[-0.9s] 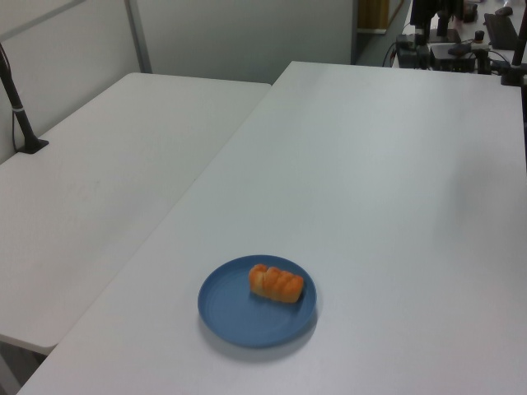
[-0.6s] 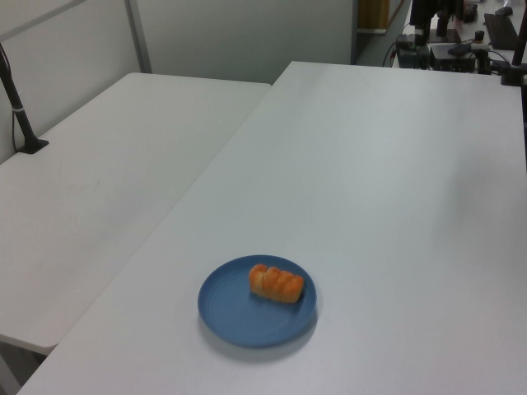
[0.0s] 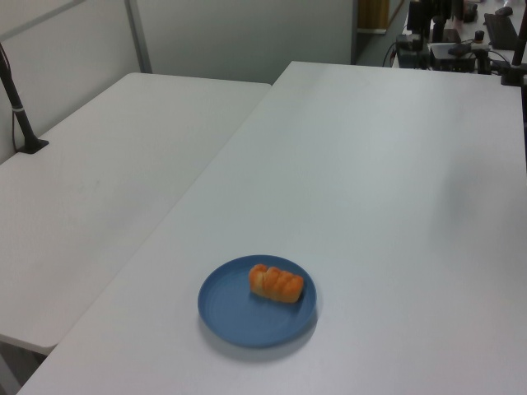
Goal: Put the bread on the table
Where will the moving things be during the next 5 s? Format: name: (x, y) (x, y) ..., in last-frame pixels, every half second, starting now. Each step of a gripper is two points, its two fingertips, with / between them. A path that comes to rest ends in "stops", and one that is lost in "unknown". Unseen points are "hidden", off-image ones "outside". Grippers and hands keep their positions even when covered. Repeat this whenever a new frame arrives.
golden bread roll: (276, 284) (276, 284) (276, 284) (276, 284) (276, 284) (276, 284) (276, 284) (277, 283) (277, 281) (278, 238) (292, 160)
gripper: (436, 43)/(417, 52) (407, 63)/(390, 72) (353, 114)/(342, 125) (319, 178)/(303, 194) (298, 227)/(280, 246) (287, 248)/(268, 268) (285, 261)/(269, 285) (281, 273)/(274, 286) (279, 284)/(277, 287) (277, 240)/(275, 242) (294, 157)/(292, 159)

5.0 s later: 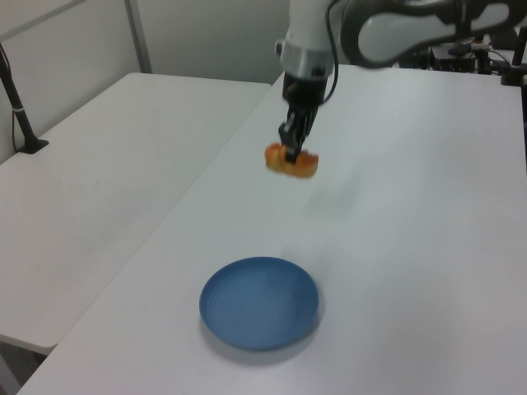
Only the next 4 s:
golden bread roll: (291, 161) (309, 124) (313, 144) (315, 169) (317, 183) stops
gripper: (293, 159)/(291, 161) (310, 120)/(309, 122) (316, 143)/(314, 145) (318, 169)/(316, 171) (318, 180)/(317, 182) (324, 183)/(316, 195) (326, 179)/(315, 197) (328, 142)/(314, 159) (382, 60)/(366, 72)

